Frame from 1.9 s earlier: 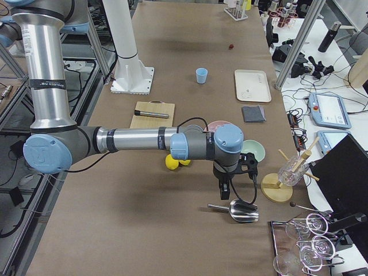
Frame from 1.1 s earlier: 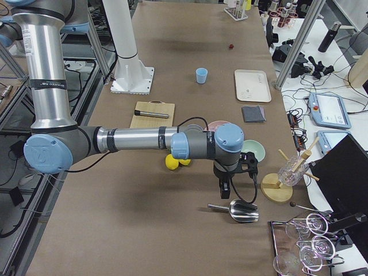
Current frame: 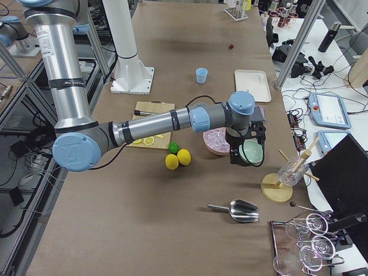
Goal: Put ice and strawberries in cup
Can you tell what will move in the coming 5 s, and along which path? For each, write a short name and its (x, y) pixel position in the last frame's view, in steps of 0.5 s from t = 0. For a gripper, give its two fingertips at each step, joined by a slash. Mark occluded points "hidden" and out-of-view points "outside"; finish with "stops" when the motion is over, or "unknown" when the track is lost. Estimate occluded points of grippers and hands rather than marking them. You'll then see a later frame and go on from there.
black two-finger gripper: (234, 163)/(233, 155) (229, 146)/(228, 138) (226, 136)/(225, 129) (227, 142)/(226, 135) (228, 144)/(227, 138) (229, 143)/(229, 137) (230, 144)/(229, 138) (230, 145)/(229, 139) stops

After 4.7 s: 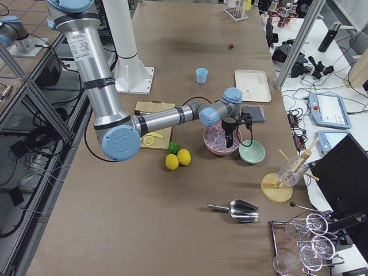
clear ice cube: (228, 144) (228, 143) (228, 142) (229, 137) (229, 130) (225, 116) (219, 101) (212, 84) (207, 75) (205, 70) (203, 69)
black two-finger gripper: (229, 147)/(228, 141) (229, 145)/(228, 141) (228, 143)/(228, 140) (229, 138)/(229, 135) (229, 131)/(229, 128) (225, 117)/(224, 114) (219, 102)/(219, 99) (212, 85)/(212, 83) (207, 75)/(207, 73) (205, 71)/(204, 69) (203, 69)/(203, 67)

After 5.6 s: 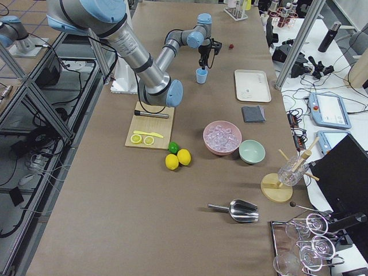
black two-finger gripper: (203, 70)/(202, 68) (204, 72)/(203, 70) (205, 75)/(203, 71) (211, 91)/(209, 87) (218, 110)/(217, 106) (221, 134)/(220, 128) (221, 161)/(220, 154) (220, 186)/(219, 178) (216, 190)/(215, 182) (212, 195)/(211, 186) (209, 197)/(209, 187)

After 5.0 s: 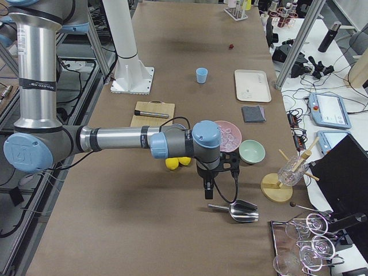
black two-finger gripper: (209, 199)/(208, 189) (214, 169)/(214, 161) (219, 141)/(219, 134) (219, 143)/(219, 136) (219, 145)/(218, 138) (218, 143)/(217, 136) (218, 143)/(217, 136) (219, 143)/(217, 137) (218, 143)/(216, 136) (216, 141)/(213, 133) (219, 141)/(214, 132)

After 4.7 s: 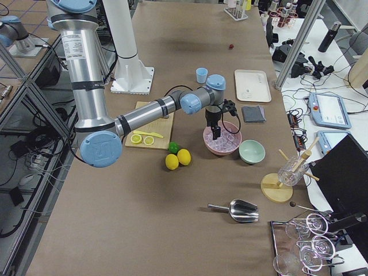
black two-finger gripper: (215, 140)/(212, 132) (221, 142)/(214, 132) (226, 143)/(216, 132) (223, 148)/(213, 136) (222, 147)/(212, 137) (220, 146)/(212, 138) (217, 145)/(211, 138) (216, 145)/(210, 139) (215, 146)/(210, 139) stops

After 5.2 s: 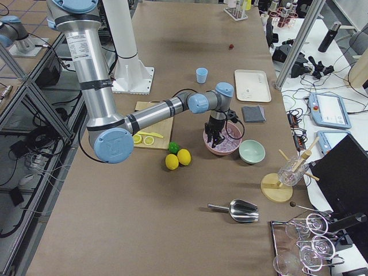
clear ice cube: (211, 144) (212, 139) (213, 133) (213, 127) (208, 107) (205, 95) (202, 83) (199, 73) hidden hidden hidden
black two-finger gripper: (213, 147)/(208, 142) (214, 142)/(209, 136) (214, 136)/(211, 131) (215, 130)/(212, 125) (210, 110)/(208, 106) (206, 97)/(205, 93) (203, 85)/(201, 82) (200, 74)/(199, 72) (202, 74)/(200, 71) (203, 73)/(201, 71) (205, 73)/(202, 70)

